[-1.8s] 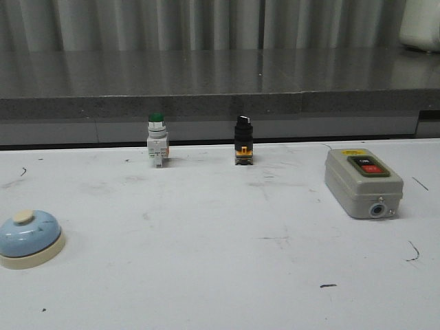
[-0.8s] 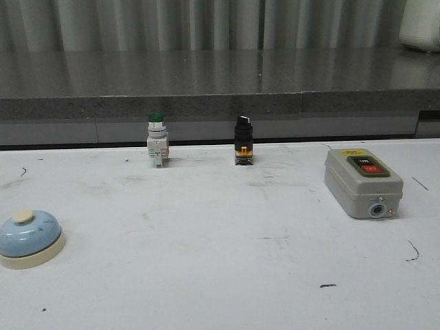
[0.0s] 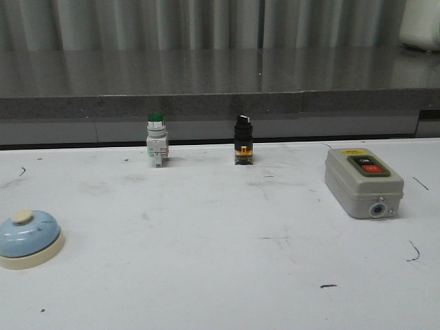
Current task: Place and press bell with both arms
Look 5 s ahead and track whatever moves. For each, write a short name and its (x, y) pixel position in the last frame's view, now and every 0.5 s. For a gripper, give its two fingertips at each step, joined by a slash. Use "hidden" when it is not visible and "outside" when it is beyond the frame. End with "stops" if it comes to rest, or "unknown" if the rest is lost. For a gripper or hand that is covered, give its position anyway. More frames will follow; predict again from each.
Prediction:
blue bell with cream base: (30, 240) (30, 240) (30, 240) (30, 240) (30, 240) (38, 231) (45, 222) (172, 195) (179, 198) (186, 201) (188, 201)
robot's left gripper: outside outside outside outside outside/(26, 194) (1, 242)/(56, 247) (17, 234)/(54, 238) (159, 190)/(189, 197) (174, 193)/(215, 205) (79, 146)/(110, 150) outside

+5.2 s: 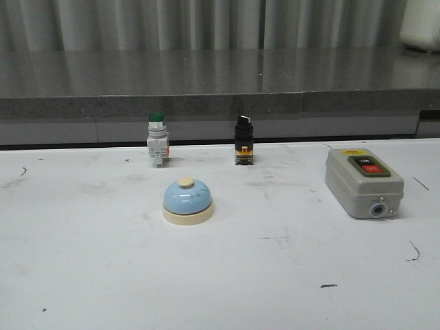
robot's right gripper: outside outside (265, 112)/(265, 112) (182, 158)/(182, 158) (182, 170)/(182, 170) (197, 78)/(197, 78) outside outside outside stops

